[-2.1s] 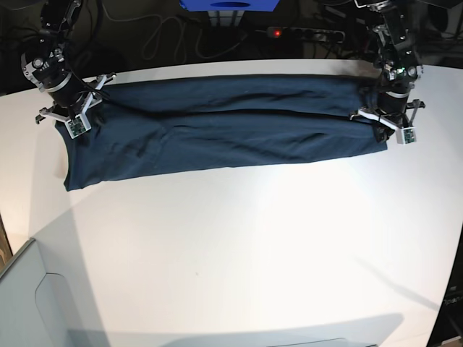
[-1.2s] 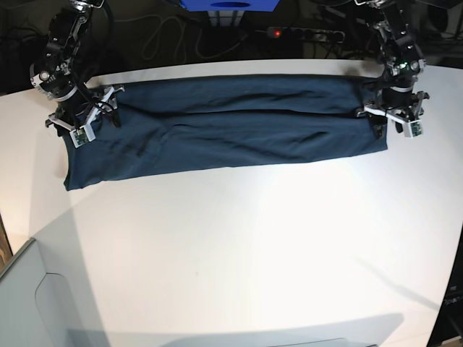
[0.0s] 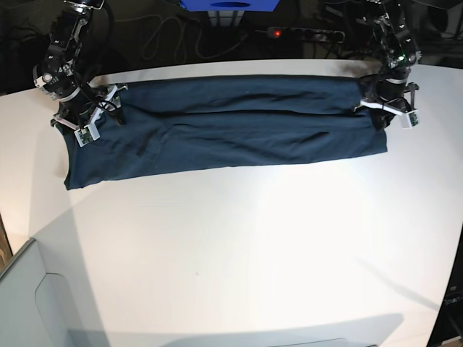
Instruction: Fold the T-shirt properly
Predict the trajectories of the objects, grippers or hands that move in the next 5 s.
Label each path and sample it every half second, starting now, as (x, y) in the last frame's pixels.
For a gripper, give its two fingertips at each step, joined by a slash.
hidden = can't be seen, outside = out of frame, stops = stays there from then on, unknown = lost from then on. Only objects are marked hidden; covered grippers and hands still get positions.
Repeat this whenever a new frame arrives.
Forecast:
dark blue T-shirt: (219, 127) (212, 130) (193, 131) (178, 131) (174, 131) (171, 132) stops
robot's left gripper: (386, 121)/(384, 121) (368, 151)/(366, 151) (275, 152)/(272, 152) (224, 153)/(221, 152) (202, 157)/(199, 157) (202, 161)/(193, 158) (247, 168)/(228, 164) (202, 146)/(185, 139) (190, 142)/(173, 133) (257, 167)/(238, 163) (331, 153)/(314, 155)
robot's right gripper: (114, 131)/(90, 140) (112, 132)/(88, 141) (112, 132)/(88, 141) (112, 132)/(88, 141) (112, 132)/(88, 141) (111, 132)/(87, 141) (109, 134)/(85, 143) (104, 145)/(78, 156) (70, 146)/(45, 149) (74, 147)/(51, 148) (80, 149)/(78, 149)

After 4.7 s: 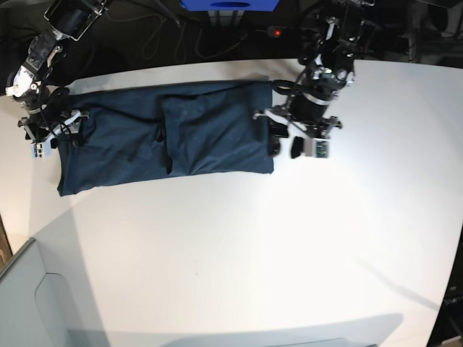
dark blue T-shirt: (166, 134) (171, 134) (177, 135) (203, 134) (215, 133) (218, 129) stops
robot's left gripper: (300, 164)/(282, 163) (324, 150)/(307, 152) (304, 157)/(287, 159) (304, 158)/(287, 160) (305, 158)/(288, 160) (305, 158)/(288, 160) (310, 158)/(283, 161) (370, 155)/(342, 165) (420, 140)/(396, 155) stops
robot's right gripper: (75, 146)/(53, 146) (80, 150)/(78, 150) (83, 172)/(81, 172) (176, 165)/(174, 167) (216, 150)/(214, 152) (236, 137)/(235, 139) (242, 134)/(241, 136) (247, 126)/(231, 152) (202, 144)/(195, 152) (234, 102)/(228, 111) (208, 129)/(201, 138)

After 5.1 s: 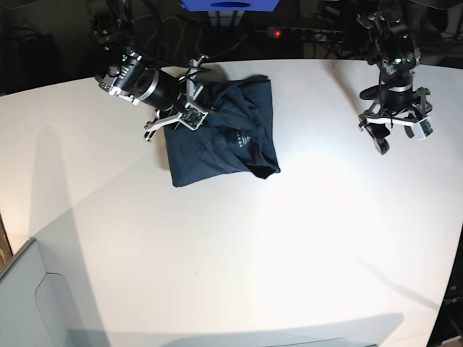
robot's left gripper: (418, 137)/(394, 152) (417, 131)/(393, 145) (417, 129)/(392, 143) (417, 129)/(392, 143) (416, 129)/(392, 144) (416, 128)/(392, 143) (416, 125)/(391, 139) (416, 125)/(392, 140) (417, 128)/(392, 142) (347, 161)/(317, 169) (315, 158)/(287, 164)
robot's right gripper: (209, 124)/(202, 132) (242, 97)/(237, 106) (234, 114)/(228, 123) (242, 90)/(236, 102) (257, 83)/(238, 114) (247, 100)/(246, 102) (257, 109)/(256, 110) (274, 100)/(273, 101) (278, 96)/(265, 121) (202, 140)/(181, 159) (189, 137)/(167, 155)

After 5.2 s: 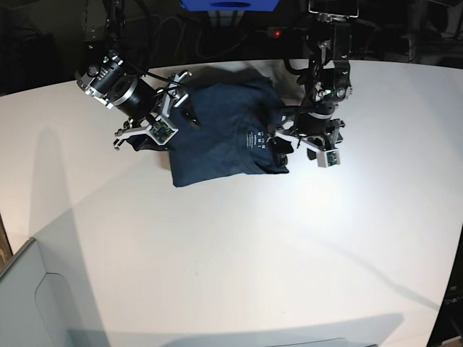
dark blue T-shirt: (224, 128) (224, 128) (224, 128) (223, 128) (219, 130) (211, 139) (191, 138) (185, 139) stops
robot's left gripper: (320, 162)/(292, 168) (326, 157)/(297, 164) (301, 141)/(272, 147) (297, 135)/(269, 142) (278, 132)/(263, 135) (271, 150)/(267, 150) (211, 180)/(208, 177) (193, 193)/(192, 189) (189, 210)/(186, 187) (243, 274)/(222, 252) (373, 183)/(349, 176)
robot's right gripper: (189, 137)/(167, 156) (189, 140)/(167, 158) (189, 144)/(167, 162) (188, 144)/(166, 162) (171, 153)/(148, 170) (126, 164)/(101, 175) (72, 143)/(47, 147) (68, 125)/(43, 126) (69, 123)/(44, 125) (101, 141)/(93, 143) (144, 121)/(143, 121)

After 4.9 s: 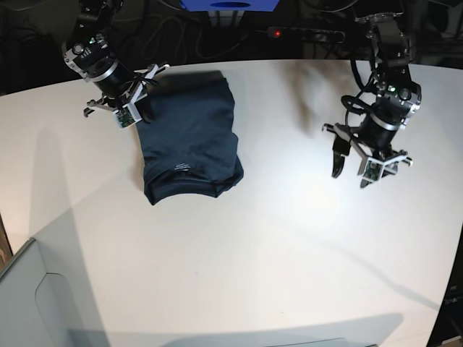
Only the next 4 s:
robot's left gripper: (370, 193)/(346, 186) (379, 168)/(355, 162) (386, 158)/(363, 154) (389, 145)/(365, 141) (398, 117)/(375, 118) (395, 80)/(395, 80) (379, 16)/(379, 16) (320, 6)/(320, 6) (322, 10)/(322, 10)
robot's right gripper: (142, 128)/(142, 128) (140, 137)/(139, 137) (202, 109)/(201, 109) (168, 152)/(167, 153) (146, 136)/(146, 136) (102, 126)/(101, 127) (104, 44)/(103, 44) (144, 16)/(144, 17) (131, 27)/(131, 27)

